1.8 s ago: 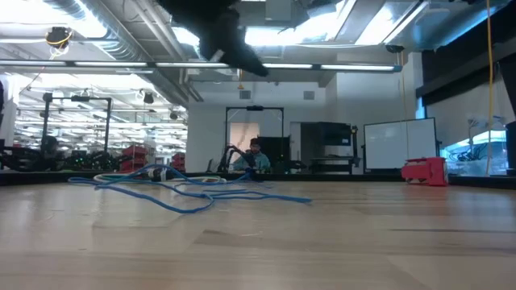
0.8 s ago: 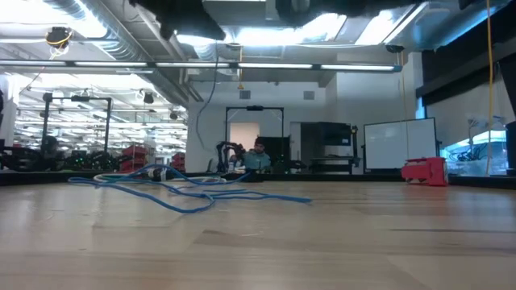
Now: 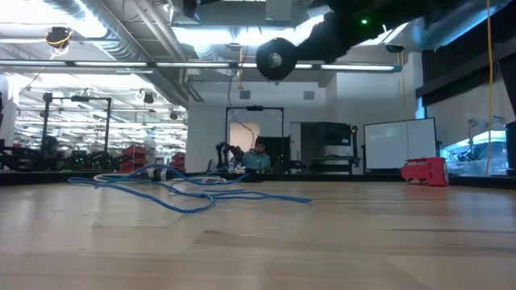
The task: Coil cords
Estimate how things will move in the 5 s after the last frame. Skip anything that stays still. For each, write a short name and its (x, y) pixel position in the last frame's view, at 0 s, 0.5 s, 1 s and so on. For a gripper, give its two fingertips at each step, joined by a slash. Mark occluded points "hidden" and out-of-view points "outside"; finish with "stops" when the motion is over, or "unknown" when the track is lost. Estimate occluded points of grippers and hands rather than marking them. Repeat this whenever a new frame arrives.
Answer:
blue cord: (218, 161) (230, 162) (235, 164) (230, 162) (225, 160) (221, 159) (219, 159) (218, 157) (218, 156) (217, 156) (211, 160)
black round spool: (276, 59) (265, 41) (259, 15) hidden hidden hidden hidden hidden hidden hidden hidden
robot's left gripper: outside outside (295, 1)/(295, 0) (293, 1)/(294, 1) (290, 23)/(290, 23) (287, 37)/(287, 37) (282, 48)/(283, 47) (282, 16)/(287, 8) (301, 23)/(306, 17) (304, 16)/(309, 10) (304, 18)/(304, 18)
robot's right gripper: (289, 57)/(289, 57) (279, 45)/(279, 45) (270, 14)/(270, 15) outside outside outside outside outside stops

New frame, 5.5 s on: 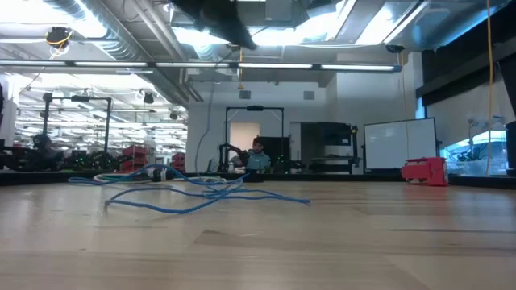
blue cord: (200, 168) (193, 164) (204, 160) (218, 158) (232, 158) (238, 158) (240, 163) (242, 163) (242, 163) (242, 163) (236, 160)
black round spool: hidden hidden (285, 13) (271, 21) hidden hidden hidden hidden hidden hidden hidden
robot's left gripper: (257, 45)/(257, 45) (211, 25)/(211, 25) outside outside outside (296, 10)/(296, 10) (284, 48)/(284, 48) (284, 36)/(287, 34) (280, 8)/(282, 4) (281, 11)/(282, 11) (255, 28)/(255, 28)
robot's right gripper: outside outside (302, 6)/(302, 6) (280, 21)/(280, 21) (276, 5)/(276, 5) outside outside outside outside outside outside

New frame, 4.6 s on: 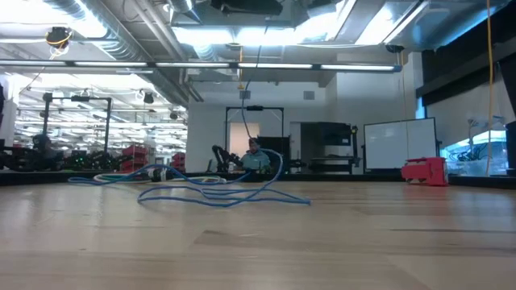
blue cord: (242, 163) (235, 159) (231, 155) (231, 154) (231, 155) (233, 155) (241, 156) (252, 158) (253, 158) (247, 154) (245, 152)
black round spool: hidden hidden hidden (276, 14) hidden (282, 13) (279, 9) (272, 2) hidden hidden hidden
robot's left gripper: (281, 11)/(281, 11) (247, 19)/(247, 18) outside outside outside outside outside outside outside (302, 2)/(302, 2) (288, 16)/(288, 16)
robot's right gripper: outside outside outside (288, 19)/(289, 19) outside (298, 2)/(298, 2) (291, 9)/(291, 9) outside outside outside outside

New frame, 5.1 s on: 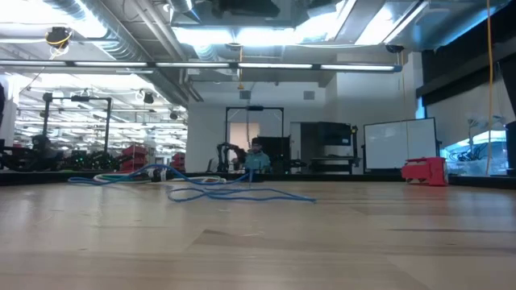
blue cord: (245, 151) (245, 143) (218, 147) (190, 151) (192, 151) (200, 151) (213, 150) (242, 139) (267, 118) (278, 125) (285, 137)
black round spool: hidden (284, 0) (282, 2) (280, 3) (265, 10) hidden hidden hidden hidden hidden hidden
robot's left gripper: (279, 12)/(279, 12) outside (230, 6)/(230, 6) outside outside outside outside (285, 11)/(285, 11) outside outside outside
robot's right gripper: outside outside outside outside (279, 13)/(280, 13) outside outside outside outside outside outside

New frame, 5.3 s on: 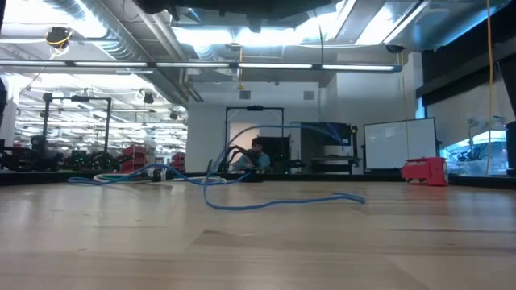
blue cord: (289, 145) (314, 173) (322, 183) (319, 180) (315, 176) (314, 173) (318, 171) (321, 173) (327, 173) (333, 168) (308, 155)
robot's left gripper: (318, 1)/(318, 1) (299, 43)/(300, 43) (288, 56)/(288, 55) (260, 22)/(260, 22) outside outside outside outside outside (307, 30)/(307, 30) (275, 26)/(275, 26)
robot's right gripper: outside outside outside outside outside (303, 14)/(304, 15) (301, 15)/(301, 15) outside outside outside outside

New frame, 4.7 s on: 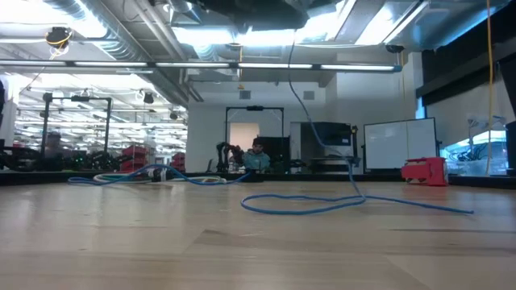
blue cord: (335, 164) (290, 148) (284, 147) (289, 149) (289, 150) (289, 151) (284, 158) (282, 157) (281, 156) (293, 158) (293, 158)
black round spool: hidden hidden (285, 2) (285, 21) (287, 24) (289, 29) (289, 28) (287, 22) (285, 16) (288, 4) (288, 4)
robot's left gripper: (304, 32)/(304, 32) outside outside (265, 3)/(265, 3) outside outside outside (267, 18)/(269, 18) (269, 15)/(269, 15) (272, 9)/(272, 9) (272, 7)/(272, 7)
robot's right gripper: outside outside (297, 14)/(298, 14) (292, 37)/(293, 36) (295, 42)/(295, 42) (294, 45)/(294, 45) (293, 45)/(293, 45) (288, 41)/(288, 41) (284, 32)/(285, 33) outside outside

